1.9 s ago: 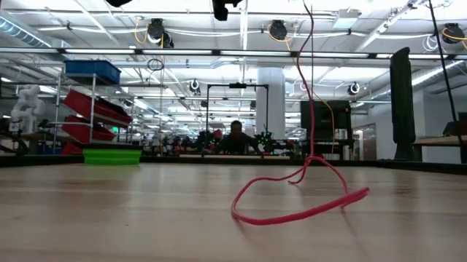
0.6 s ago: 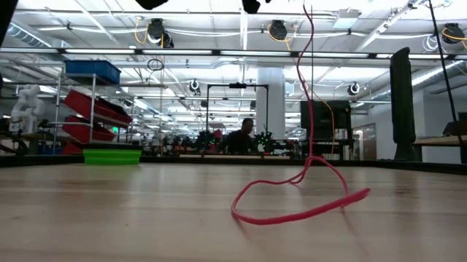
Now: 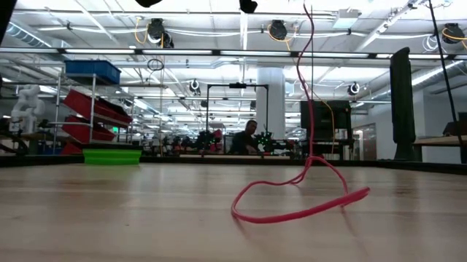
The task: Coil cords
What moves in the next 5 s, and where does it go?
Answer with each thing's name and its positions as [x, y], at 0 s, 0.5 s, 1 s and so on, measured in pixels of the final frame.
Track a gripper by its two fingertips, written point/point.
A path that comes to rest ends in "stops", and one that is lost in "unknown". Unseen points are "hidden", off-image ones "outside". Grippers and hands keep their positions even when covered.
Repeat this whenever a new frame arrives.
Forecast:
red cord: [301, 162] [301, 162] [303, 160] [305, 156] [311, 155] [321, 157] [326, 157] [326, 156] [322, 155] [315, 155] [283, 154]
black cord spool: hidden hidden hidden hidden hidden hidden hidden [300, 1] [304, 5] [306, 10] [310, 10]

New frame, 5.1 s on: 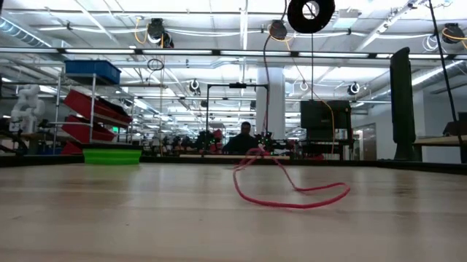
red cord: [276, 154] [285, 154] [277, 156] [273, 156] [294, 159] stops
black cord spool: [311, 10] [308, 6] [313, 0] hidden hidden hidden hidden hidden hidden hidden hidden

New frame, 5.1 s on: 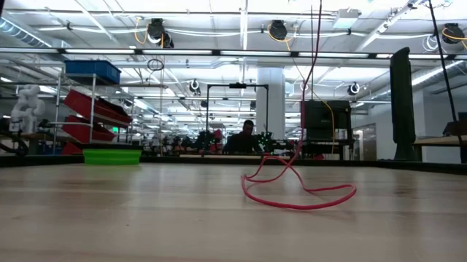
red cord: [296, 158] [292, 157] [288, 156] [285, 156] [236, 154] [168, 154] [130, 150] [127, 151] [134, 148] [164, 143] [194, 139]

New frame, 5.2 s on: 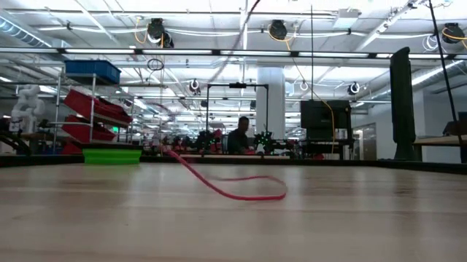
red cord: [206, 137] [236, 132] [266, 127] [296, 122] [227, 117] [160, 110] [143, 112] [135, 113] [143, 126] [155, 143] [178, 148]

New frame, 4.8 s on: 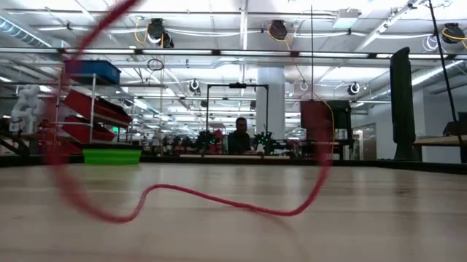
red cord: [162, 153] [201, 141] [229, 136] [239, 142] [241, 143] [240, 143] [240, 143] [231, 136] [225, 133] [223, 132] [221, 132]
right gripper: outside outside outside outside outside outside outside [249, 76]/[255, 71] [225, 132]/[223, 148] stops

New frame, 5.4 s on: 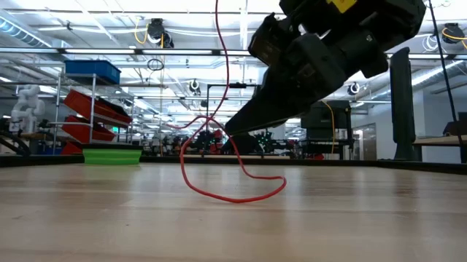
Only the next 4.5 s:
red cord: [220, 131] [229, 135] [265, 119] [296, 109] [315, 113] [306, 120] [255, 130] [225, 136] [230, 138] [238, 143]
right gripper: [225, 130]/[222, 149] [223, 142]/[222, 150] [264, 115]/[265, 117] [313, 87]/[315, 90] [349, 79]/[352, 82] [352, 61]/[356, 63] [304, 28]/[309, 30] [250, 16]/[254, 20] [225, 35]/[217, 49] [234, 25]/[230, 39]

